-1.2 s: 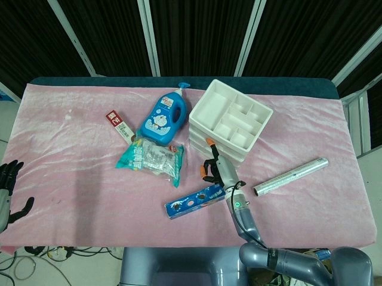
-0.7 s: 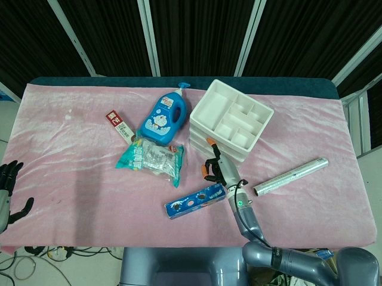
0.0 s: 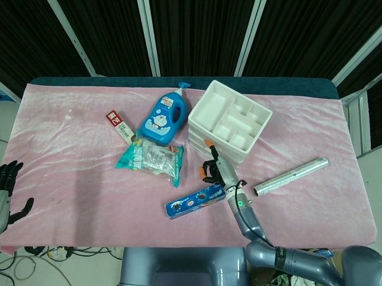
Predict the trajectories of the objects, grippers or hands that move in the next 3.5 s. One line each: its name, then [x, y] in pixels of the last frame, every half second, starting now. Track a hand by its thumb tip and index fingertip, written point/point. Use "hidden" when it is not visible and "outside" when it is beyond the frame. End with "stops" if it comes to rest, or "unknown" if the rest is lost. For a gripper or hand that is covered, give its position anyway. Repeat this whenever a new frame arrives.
clear plastic drawer: [228, 126] [224, 130] [218, 139] [212, 146] [210, 150] stops
right robot hand: [201, 167]/[207, 140] [198, 173]/[202, 145] [192, 182]/[195, 153] [187, 191]/[189, 161] [188, 195]/[188, 166] [195, 198]/[194, 170] [216, 204]/[215, 177] [252, 207]/[253, 180]

